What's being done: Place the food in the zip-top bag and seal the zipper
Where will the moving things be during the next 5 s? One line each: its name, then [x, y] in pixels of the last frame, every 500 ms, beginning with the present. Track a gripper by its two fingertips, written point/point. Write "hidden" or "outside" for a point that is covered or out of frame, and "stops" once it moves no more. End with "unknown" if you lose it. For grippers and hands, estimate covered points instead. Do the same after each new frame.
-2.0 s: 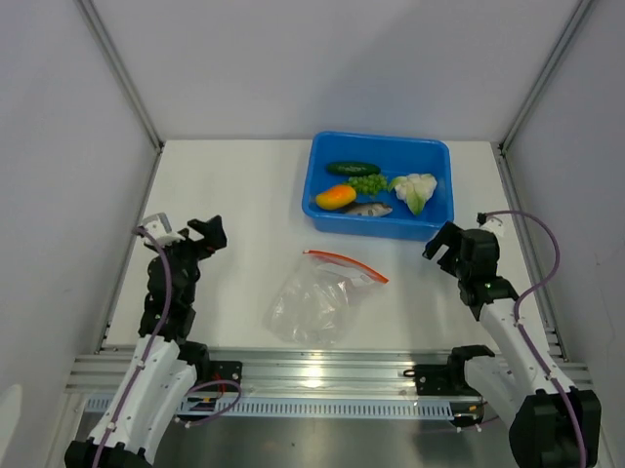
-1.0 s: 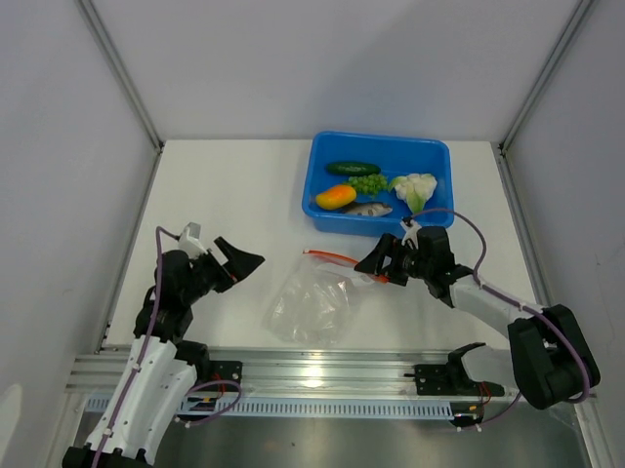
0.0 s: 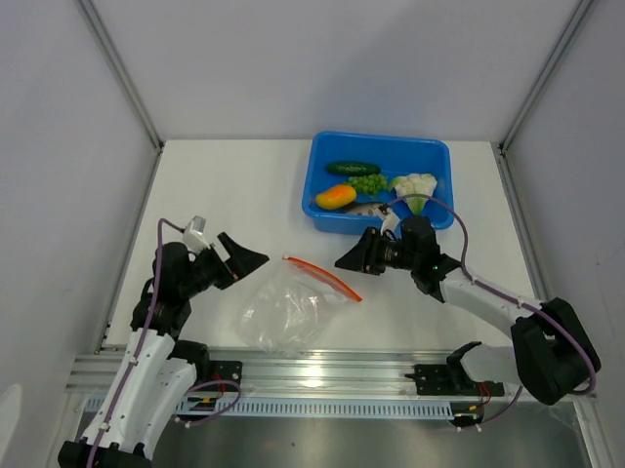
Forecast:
clear zip-top bag with orange zipper: [292, 306] [292, 306] [276, 317] [263, 328] [273, 289] [273, 272] [272, 278] [272, 274] [265, 267] [257, 265] [283, 263]
robot's left gripper: [249, 268]/[267, 257] [250, 270]/[268, 259] [250, 268]/[268, 257] [250, 269]/[271, 256] [247, 277]/[268, 258] [261, 283]/[281, 260] [259, 283]/[274, 267] [273, 268]/[274, 267] [269, 262]/[269, 262] [252, 260]/[252, 260] [285, 259]/[285, 259]
robot's right gripper: [335, 263]/[341, 265] [326, 276]/[335, 277] [312, 290]/[316, 289] [300, 304]/[300, 304] [288, 275]/[288, 275] [278, 289]/[278, 289] [279, 290]/[279, 290] [274, 289]/[274, 289] [283, 288]/[300, 269] [310, 253]/[330, 241] [291, 255]/[308, 246]

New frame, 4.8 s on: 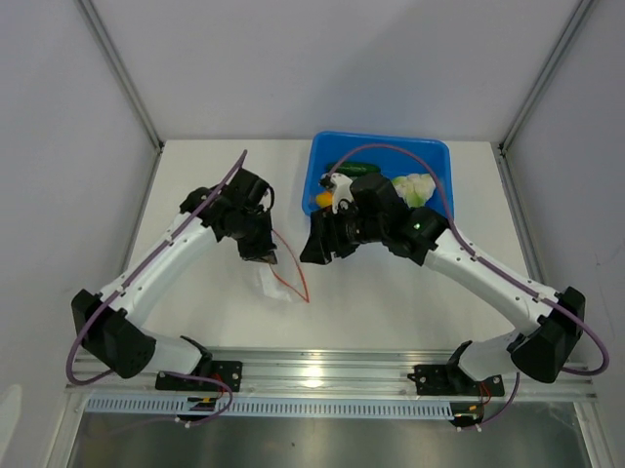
clear zip-top bag with orange zipper: [277, 267] [292, 256] [282, 260] [277, 259] [275, 255] [276, 256] [277, 256] [281, 254] [284, 254] stops
robot's left gripper: [276, 261]/[276, 261] [291, 253]/[291, 253] [279, 253]/[279, 253] [275, 251]/[275, 251] [278, 251]/[278, 251] [278, 251]/[278, 251] [279, 252]/[279, 252] [283, 251]/[283, 251] [285, 249]/[285, 249] stops
robot's right gripper: [301, 258]/[318, 249] [288, 244]/[306, 237] [314, 255]/[328, 252] [306, 253]/[321, 248] [331, 190]/[362, 188] [393, 168]/[421, 185] [402, 176]/[426, 195] [404, 181]/[425, 202] [406, 181]/[427, 201] [411, 182]/[425, 195] [410, 183]/[424, 195]

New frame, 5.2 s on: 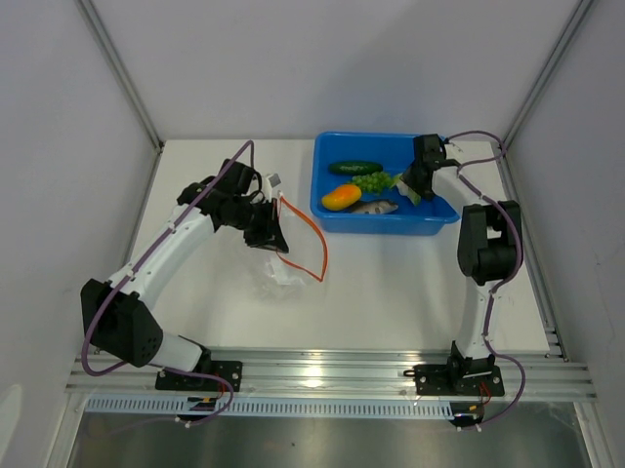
white cauliflower with green leaves: [414, 185] [411, 190] [411, 200] [411, 200] [413, 202] [416, 201] [418, 201] [410, 196] [384, 181] [347, 193] [328, 213]
robot's right gripper: [408, 183]/[422, 194] [405, 172]/[405, 172] [399, 175]/[419, 184] [388, 184]/[417, 186] [396, 195]/[427, 191] [400, 205]/[430, 200] [409, 205]/[425, 202] [402, 199]/[421, 198] [376, 170]/[397, 171] [338, 196]/[352, 199] [322, 214]/[333, 217]

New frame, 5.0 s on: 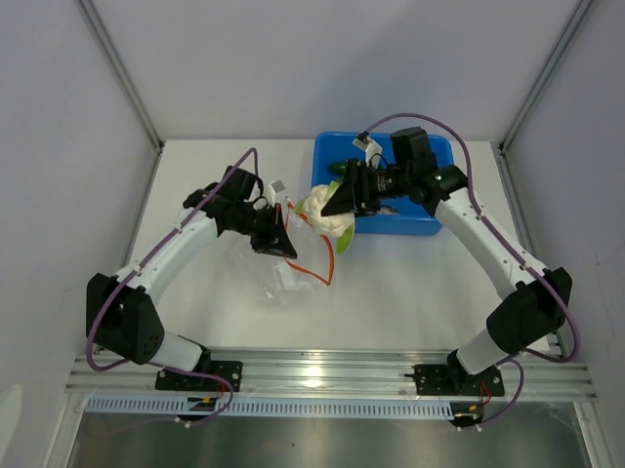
clear zip-top bag with orange zipper: [284, 260] [283, 264] [280, 263] [278, 261] [289, 267] [293, 264] [295, 262] [296, 261] [293, 269] stops
white cauliflower with green leaves: [328, 214] [316, 247] [313, 246] [310, 244] [312, 248] [311, 255] [315, 256] [310, 257] [283, 280] [279, 284] [279, 284]
robot's right gripper: [322, 214]/[333, 217] [308, 249]/[321, 251] [303, 246]/[315, 249] [301, 243]/[312, 248] [303, 249]/[316, 253] [298, 256]/[311, 256] [300, 256]/[321, 254] [299, 249]/[322, 246] [299, 227]/[324, 224] [323, 230]/[347, 230] [329, 267]/[344, 266]

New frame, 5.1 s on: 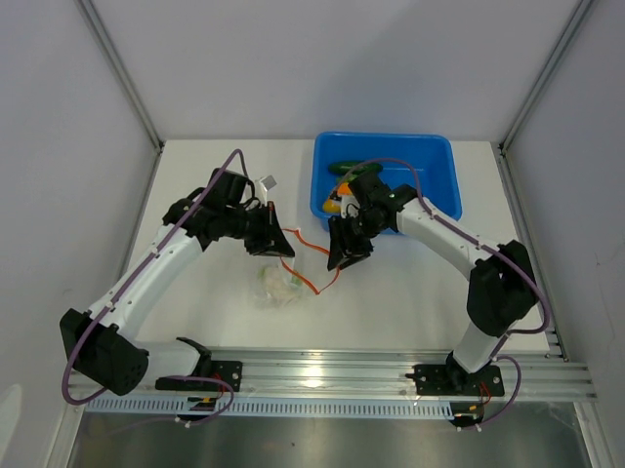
clear zip-top bag with orange zipper: [292, 270] [292, 264] [296, 252] [297, 250] [299, 249] [301, 249] [299, 250] stops
white cauliflower with green leaves: [279, 284] [283, 280] [297, 267] stops
robot's left gripper: [294, 254]/[294, 254] [291, 257]/[291, 257] [284, 256]/[284, 256] [283, 256]/[283, 256] [286, 252]/[286, 252] [288, 249]/[288, 249] [284, 246]/[284, 246] [286, 249]/[286, 249] [283, 253]/[283, 253] stops
robot's right gripper: [329, 268]/[339, 267] [321, 242]/[321, 242] [310, 225]/[310, 225] [305, 226]/[318, 224] [331, 173]/[362, 179] [358, 168]/[385, 183] [364, 182]/[390, 196] [355, 188]/[381, 201] [334, 182]/[360, 195] [331, 189]/[355, 201] [334, 191]/[350, 200]

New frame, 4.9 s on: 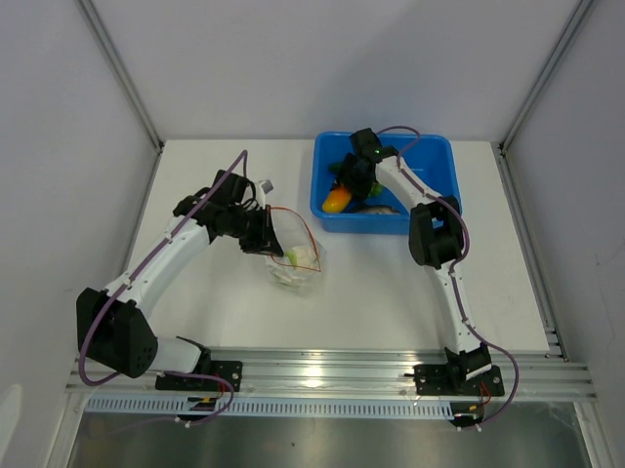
orange-yellow mango: [338, 198] [340, 193] [338, 177] [313, 194] [300, 212] [302, 223] [311, 249] [313, 265] stops
robot's right gripper: [334, 192]/[349, 200] [335, 190]/[351, 198] [334, 159]/[353, 165] [297, 187]/[317, 182] [286, 202]/[305, 192] [283, 215]/[303, 203] [280, 217]/[309, 200] [310, 179]/[345, 173] [358, 146]/[388, 160] [367, 154]/[387, 178] [368, 175]/[380, 201]

